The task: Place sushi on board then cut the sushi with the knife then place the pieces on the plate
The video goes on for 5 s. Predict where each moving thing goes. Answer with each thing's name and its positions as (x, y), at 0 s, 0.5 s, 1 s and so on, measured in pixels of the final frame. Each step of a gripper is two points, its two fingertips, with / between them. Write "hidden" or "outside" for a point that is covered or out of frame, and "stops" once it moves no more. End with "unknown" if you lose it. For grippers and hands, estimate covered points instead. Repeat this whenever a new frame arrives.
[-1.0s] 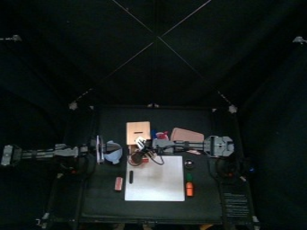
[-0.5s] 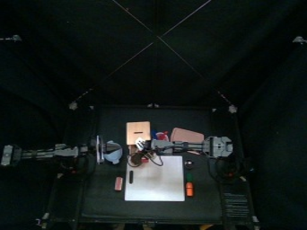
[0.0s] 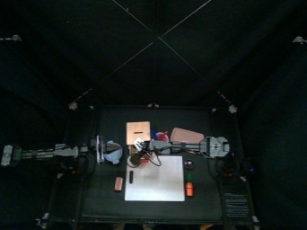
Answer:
right gripper: (137, 151)/(142, 156) (137, 151)/(141, 155) (139, 146)/(143, 151) (146, 144)/(150, 150) (152, 153)/(152, 158) (157, 162)/(154, 166) (160, 169)/(155, 172) (160, 171)/(154, 174) stops

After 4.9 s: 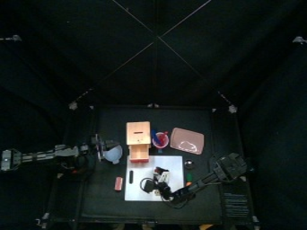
dark green toy sushi roll: (158, 172) (158, 171) (157, 174) (155, 183) (154, 187) stops
left gripper: (119, 143)/(119, 145) (119, 143)/(119, 145) (119, 142)/(119, 144) (119, 142)/(119, 144) (119, 142)/(119, 144) (120, 141)/(120, 142) (121, 138)/(121, 140) (121, 137)/(121, 139) (121, 136)/(121, 138) stops
right gripper: (160, 170)/(154, 174) (159, 168)/(154, 174) (159, 171)/(153, 177) (159, 176)/(152, 185) (164, 168)/(158, 181) (173, 149)/(169, 161) (176, 138)/(173, 149) (168, 132)/(166, 143) (160, 129)/(159, 142) (156, 129)/(156, 142) (154, 133)/(155, 142)

